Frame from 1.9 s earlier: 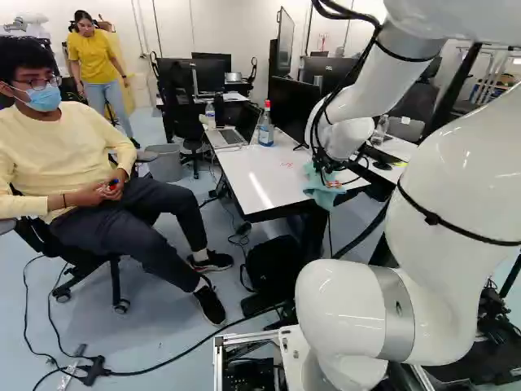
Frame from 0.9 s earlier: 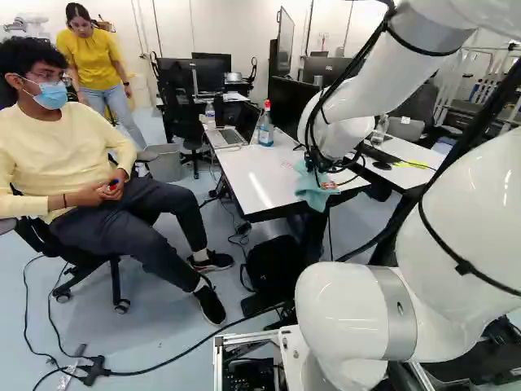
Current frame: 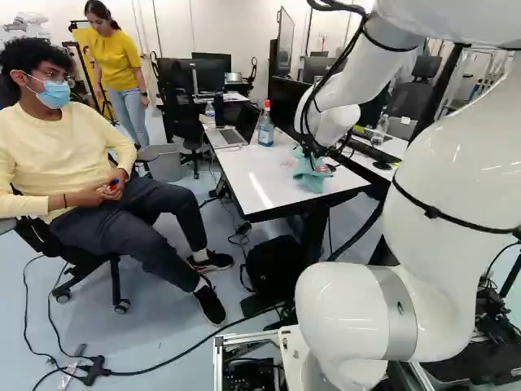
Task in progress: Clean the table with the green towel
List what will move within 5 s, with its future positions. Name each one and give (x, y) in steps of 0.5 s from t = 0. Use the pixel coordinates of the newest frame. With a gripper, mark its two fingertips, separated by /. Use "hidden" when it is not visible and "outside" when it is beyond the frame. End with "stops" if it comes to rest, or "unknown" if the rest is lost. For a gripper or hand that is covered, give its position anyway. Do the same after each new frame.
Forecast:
green towel: (310, 170) (309, 169) (308, 172) (308, 174) (308, 175) (307, 175) (307, 174) (303, 168) (296, 164) (291, 165) (288, 169)
robot's right gripper: (305, 156)/(310, 157) (305, 156)/(309, 157) (303, 160)/(308, 161) (303, 163)/(308, 164) (303, 168)/(307, 169) (302, 171)/(307, 171) (301, 168)/(306, 169) (297, 163)/(302, 163) (289, 159)/(294, 159) (280, 159)/(284, 160) (281, 164)/(286, 164)

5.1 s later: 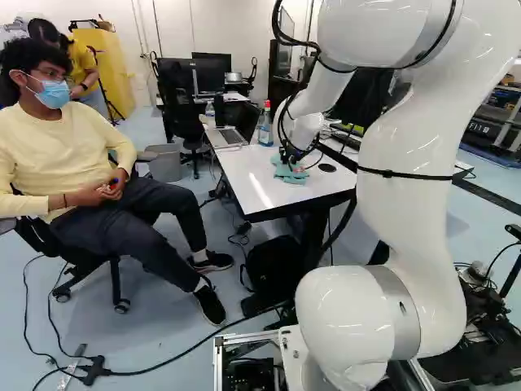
green towel: (289, 169) (298, 170) (303, 168) (295, 165) (288, 163) (281, 165) (284, 168) (291, 170) (296, 170) (298, 173) (296, 177)
robot's right gripper: (283, 164)/(288, 164) (295, 165)/(299, 166) (299, 162)/(303, 163) (290, 158)/(294, 159) (279, 157)/(284, 158) (272, 161)/(277, 161) (278, 164)/(283, 164) (289, 164)/(293, 165) (291, 162)/(296, 163) (293, 162)/(297, 162) (289, 165)/(295, 165)

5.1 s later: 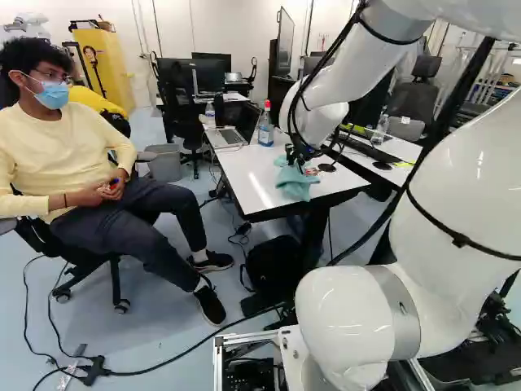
green towel: (296, 178) (296, 178) (298, 174) (303, 171) (306, 170) (307, 172) (307, 174) (307, 175) (306, 173) (306, 171) (303, 170)
robot's right gripper: (289, 165)/(294, 165) (289, 164)/(294, 164) (291, 160)/(296, 160) (298, 160)/(303, 160) (302, 159)/(307, 160) (302, 160)/(307, 161) (302, 165)/(307, 165) (302, 170)/(307, 170) (302, 171)/(307, 172) (303, 166)/(308, 167) (297, 162)/(302, 162)

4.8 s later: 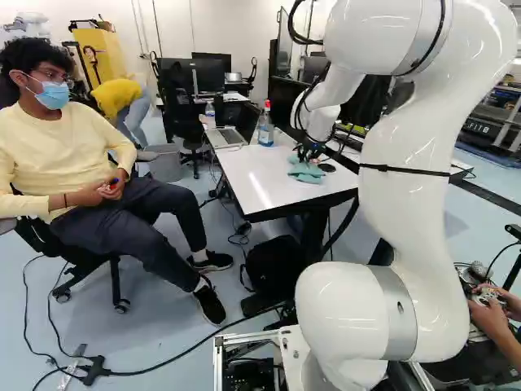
green towel: (305, 169) (299, 170) (293, 170) (287, 170) (294, 172) (300, 169) (300, 166) (293, 165) (287, 166) stops
robot's right gripper: (301, 163)/(305, 164) (291, 160)/(295, 161) (281, 161)/(285, 161) (280, 165)/(285, 165) (291, 168)/(296, 168) (299, 165)/(303, 166) (296, 160)/(300, 161) (286, 159)/(290, 159) (279, 161)/(283, 161) stops

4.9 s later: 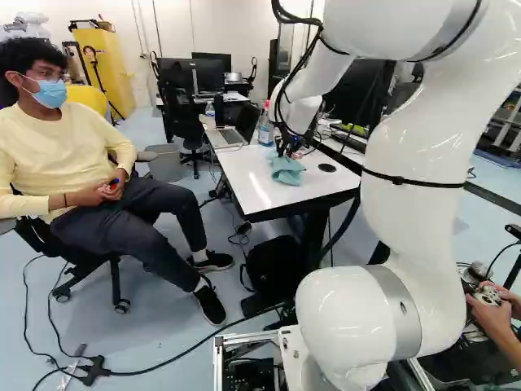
green towel: (286, 169) (288, 169) (290, 168) (286, 169) (276, 173) (266, 176) (259, 179) (256, 182) (254, 187) (252, 191) (252, 191)
robot's right gripper: (279, 158)/(284, 158) (281, 159)/(286, 159) (282, 156)/(287, 157) (278, 157)/(284, 157) (268, 160)/(273, 160) (256, 164)/(262, 163) (247, 167)/(253, 166) (238, 167)/(263, 164) (234, 166)/(268, 161) (235, 166)/(268, 162) (238, 167)/(271, 164)

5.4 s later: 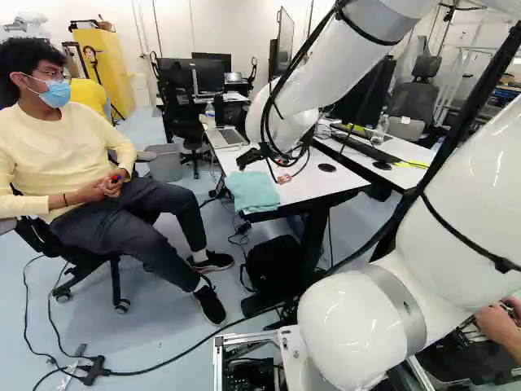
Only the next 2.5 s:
robot's right gripper: (242, 169)/(275, 165) (249, 171)/(282, 168) (257, 174)/(290, 171) (263, 176)/(297, 174) (267, 177)/(301, 176) (268, 178)/(304, 177)

